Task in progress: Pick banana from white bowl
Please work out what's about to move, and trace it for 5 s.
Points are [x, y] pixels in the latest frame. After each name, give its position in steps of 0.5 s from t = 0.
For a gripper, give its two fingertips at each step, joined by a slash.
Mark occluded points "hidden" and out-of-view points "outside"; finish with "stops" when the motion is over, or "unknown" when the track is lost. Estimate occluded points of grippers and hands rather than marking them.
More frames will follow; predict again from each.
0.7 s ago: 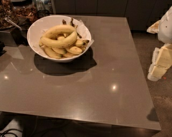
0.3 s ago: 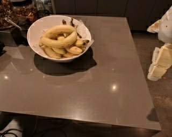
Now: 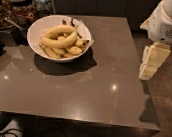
robot gripper: [144, 78]/[141, 27] [124, 76]/[121, 25] [113, 73]/[110, 22] [104, 69]/[101, 20] [89, 64]/[87, 18] [80, 61]/[78, 17] [80, 63]/[78, 17] [73, 58]/[72, 18] [68, 53]/[68, 21] [65, 50]/[64, 28] [65, 49]/[64, 33]

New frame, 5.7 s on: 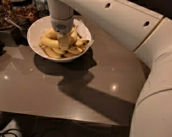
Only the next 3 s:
yellow banana: [61, 42] [61, 41] [61, 40] [60, 36] [62, 35] [64, 36] [66, 37]
yellow banana: [56, 31] [55, 31] [55, 32] [54, 39] [54, 42] stops
robot gripper: [64, 50]/[63, 38] [64, 49]/[63, 37] [63, 47]/[62, 36] [63, 44]/[62, 33] [64, 44]/[64, 33] [67, 46]/[67, 34] [69, 47]/[70, 35]

